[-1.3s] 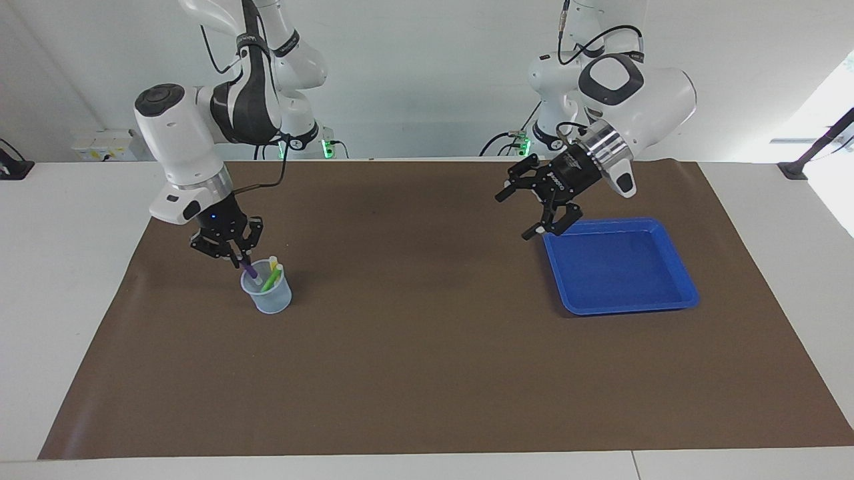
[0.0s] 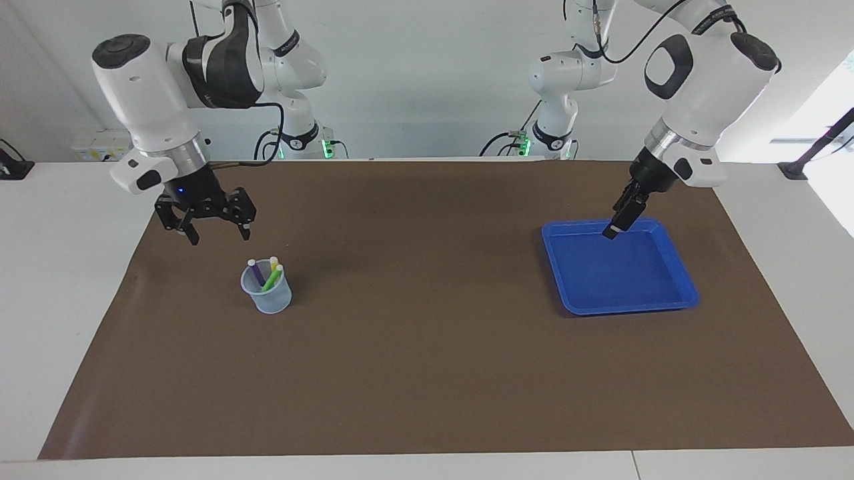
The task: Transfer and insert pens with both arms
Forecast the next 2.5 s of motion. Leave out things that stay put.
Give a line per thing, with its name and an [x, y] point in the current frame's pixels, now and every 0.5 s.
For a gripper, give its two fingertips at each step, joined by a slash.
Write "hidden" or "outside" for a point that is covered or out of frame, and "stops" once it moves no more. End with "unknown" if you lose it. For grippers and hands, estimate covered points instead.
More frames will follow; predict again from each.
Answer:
robot's left gripper: [617, 218]/[641, 198] [638, 175]/[676, 163] stops
robot's right gripper: [187, 223]/[236, 223] [189, 204]/[237, 206] [189, 196]/[237, 198] [195, 196]/[242, 196] stops

